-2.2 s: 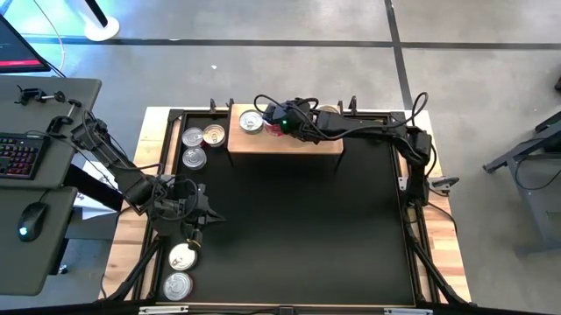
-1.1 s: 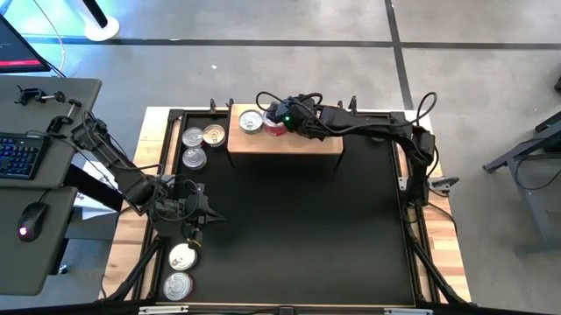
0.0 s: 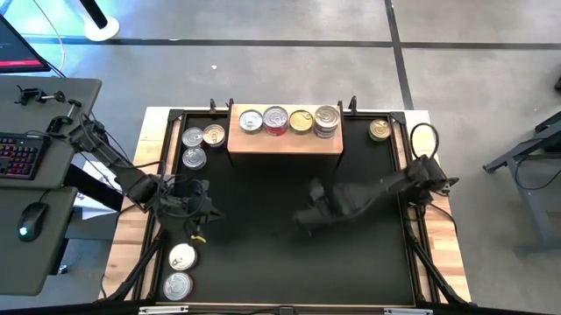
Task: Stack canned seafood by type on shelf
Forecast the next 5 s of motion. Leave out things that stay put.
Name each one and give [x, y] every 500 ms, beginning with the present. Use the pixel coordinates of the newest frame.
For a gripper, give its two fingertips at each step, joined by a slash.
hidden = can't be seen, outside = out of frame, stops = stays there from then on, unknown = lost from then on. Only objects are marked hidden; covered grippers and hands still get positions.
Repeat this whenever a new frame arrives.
gold-lidded short can: [379, 130] [379, 130] [379, 130] [378, 131] [377, 134] [375, 136] [377, 150] [383, 172] [382, 177] [381, 171] [381, 171]
left gripper: [224, 216]/[223, 218] [229, 203]/[227, 205] [233, 190]/[231, 192] [237, 180]/[235, 181] stops
right gripper: [299, 227]/[305, 203] [324, 196]/[333, 175] [350, 165]/[361, 147] [370, 140]/[383, 126] [368, 141]/[383, 129] [366, 141]/[383, 132] [367, 152]/[387, 145] [370, 174]/[394, 168] [369, 179]/[394, 172] [368, 172]/[394, 168] [372, 168]/[387, 166]

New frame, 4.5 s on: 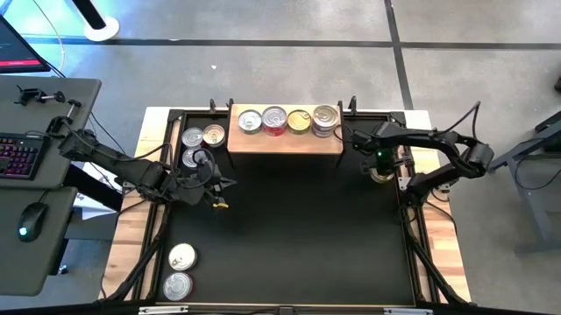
gold-lidded short can: [381, 171] [381, 171] [381, 171] [381, 171] [382, 173] [383, 175] [382, 178] [381, 181] hidden hidden [264, 229]
left gripper: [237, 182]/[235, 184] [237, 182]/[235, 184] [237, 182]/[235, 184] [238, 181]/[236, 183] [238, 181]/[236, 183] [238, 181]/[236, 183] [238, 182]/[236, 183] [238, 182]/[237, 184] [238, 187]/[236, 189] [238, 201]/[232, 208] [242, 233]/[221, 256]
right gripper: [368, 172]/[394, 168] [372, 168]/[387, 166] [375, 164]/[380, 164] [373, 178]/[380, 180] [368, 187]/[376, 190] [364, 193]/[373, 196] [362, 198]/[371, 200] [360, 202]/[369, 203] [323, 227]/[327, 215] [284, 249]/[282, 225] [274, 248]/[273, 223]

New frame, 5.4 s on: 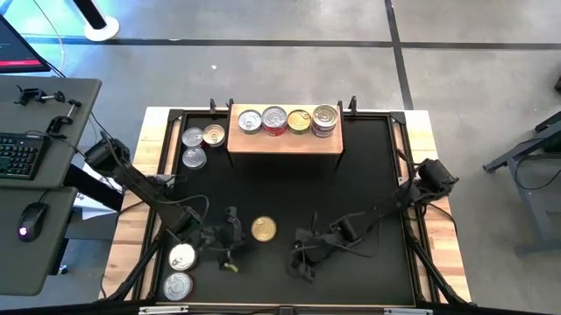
left gripper: [242, 232]/[231, 253] [253, 223]/[245, 245] [260, 222]/[254, 244] [258, 223]/[252, 244] [255, 227]/[247, 248] [229, 226]/[222, 249] [222, 229]/[216, 245] [222, 234]/[216, 241] [209, 224]/[204, 227] [203, 208]/[194, 215] [208, 193]/[189, 210]
right gripper: [291, 269]/[295, 245] [275, 244]/[279, 221] [273, 242]/[277, 219] [270, 244]/[274, 222] [260, 246]/[264, 223] [264, 247]/[259, 224] [267, 244]/[256, 222] [268, 240]/[252, 220] [270, 236]/[251, 218] [264, 218]/[255, 203] [254, 190]/[263, 180]

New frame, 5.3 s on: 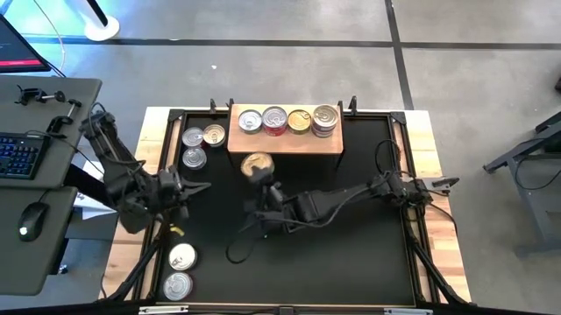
gold-lidded short can: [258, 166] [298, 122] [309, 108] hidden hidden hidden hidden hidden hidden hidden hidden
left gripper: [211, 185]/[187, 207] [249, 211]/[218, 228] [259, 205]/[224, 217] [241, 200]/[199, 214] [243, 195]/[201, 215] [243, 194]/[202, 215] [242, 195]/[202, 215] [242, 195]/[202, 215] [240, 197]/[201, 216] [237, 197]/[198, 215] [220, 201]/[185, 215]
right gripper: [248, 173]/[268, 167] [290, 126]/[309, 117] [302, 122]/[313, 101] [300, 129]/[305, 104] [300, 126]/[304, 102] [300, 125]/[303, 101] [299, 126]/[302, 102] [298, 129]/[299, 104] [299, 131]/[299, 105] [297, 135]/[300, 106] [289, 148]/[299, 116]

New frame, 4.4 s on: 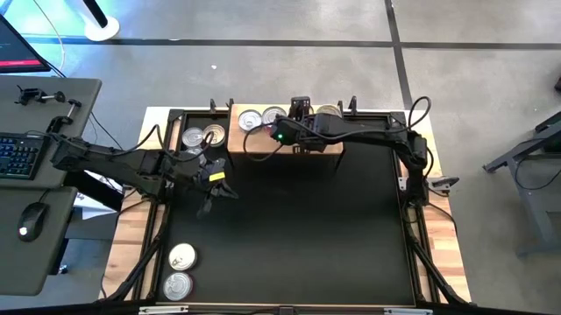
silver-lidded can with blue label: [182, 256] [182, 256] [182, 256] [186, 255] [202, 248] [228, 235] [235, 235] [235, 236] [262, 238] [280, 236] [280, 236]
left gripper: [239, 198]/[201, 217] [225, 196]/[187, 208] [200, 219]/[181, 240] [184, 241]/[179, 265] [202, 236]/[195, 260] [232, 223]/[223, 248] [231, 222]/[218, 246] [236, 222]/[224, 246] [259, 224]/[248, 246] [269, 220]/[257, 240] [271, 222]/[259, 243]
right gripper: [299, 133]/[300, 105] [288, 141]/[301, 108] [289, 178]/[291, 147] [298, 204]/[294, 172] [318, 214]/[309, 182] [344, 221]/[339, 193] [330, 238]/[325, 210] [319, 247]/[314, 221] [323, 252]/[318, 226] [310, 249]/[314, 223] [304, 249]/[307, 224]

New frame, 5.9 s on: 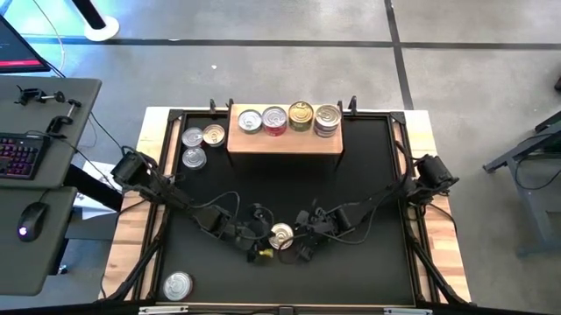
silver-lidded can with blue label: [280, 236] [279, 238] [277, 240] [275, 238] [273, 235] [273, 235] [275, 235] [276, 235] [273, 239] [269, 235] [266, 233]
left gripper: [273, 225]/[265, 247] [273, 226]/[265, 248] [273, 227]/[265, 250] [262, 225]/[254, 248] [251, 223]/[243, 246] [251, 224]/[243, 247] [252, 224]/[244, 247] [253, 225]/[246, 247] [252, 227]/[244, 250] [237, 224]/[228, 246] [228, 221]/[218, 244]
right gripper: [293, 249]/[294, 225] [290, 249]/[291, 226] [288, 249]/[289, 227] [285, 246]/[288, 224] [283, 243]/[286, 220] [282, 245]/[284, 222] [281, 246]/[284, 223] [281, 246]/[284, 223] [280, 249]/[283, 226] [288, 245]/[286, 221] [294, 242]/[288, 218]

